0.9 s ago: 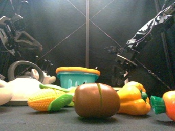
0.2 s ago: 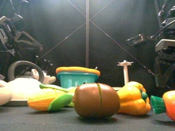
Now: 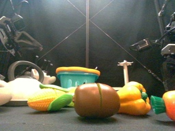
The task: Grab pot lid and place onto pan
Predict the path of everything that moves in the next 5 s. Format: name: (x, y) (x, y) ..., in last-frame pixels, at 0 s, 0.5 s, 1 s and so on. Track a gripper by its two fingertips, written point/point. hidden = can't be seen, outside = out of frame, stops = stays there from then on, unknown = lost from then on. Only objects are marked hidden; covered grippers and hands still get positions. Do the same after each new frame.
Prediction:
dark glossy pot lid: hidden hidden hidden (162, 100) (148, 88) (131, 80) (113, 72) (89, 62) (58, 59) (26, 53) (9, 58)
left gripper: (42, 47)/(41, 50) (42, 47)/(41, 50) (42, 47)/(41, 50) (42, 45)/(41, 48) (42, 43)/(41, 46) (42, 42)/(41, 45) (44, 38)/(43, 42) (49, 28)/(48, 31) (46, 32)/(45, 35) (45, 40)/(44, 43) (44, 45)/(43, 47)
right gripper: (167, 92)/(174, 92) (171, 96)/(174, 96) (169, 97)/(174, 97) (164, 95)/(169, 95) (146, 82)/(151, 83) (129, 74)/(134, 75) (112, 66)/(117, 68) (88, 57)/(93, 59) (58, 53)/(63, 56) (26, 46)/(31, 50) (4, 43)/(10, 49)

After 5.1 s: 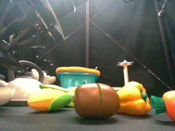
dark glossy pot lid: (6, 60) (4, 71) (3, 74) (2, 79) (4, 82) (5, 81) (6, 80) (8, 79) (8, 78) (7, 77) (8, 80)
white toy pan: (3, 96) (3, 95) (3, 96) (4, 97) (5, 98) (7, 98) (8, 99) (9, 100) (8, 99) (8, 99) (10, 100)
right gripper: (1, 43)/(7, 49) (0, 52)/(2, 59) (0, 54)/(0, 60) (0, 59)/(1, 66) (0, 65)/(3, 71) (1, 64)/(6, 70) (2, 64)/(9, 70) (3, 63)/(12, 70) (4, 62)/(12, 68) (3, 62)/(11, 68) (4, 65)/(13, 71)

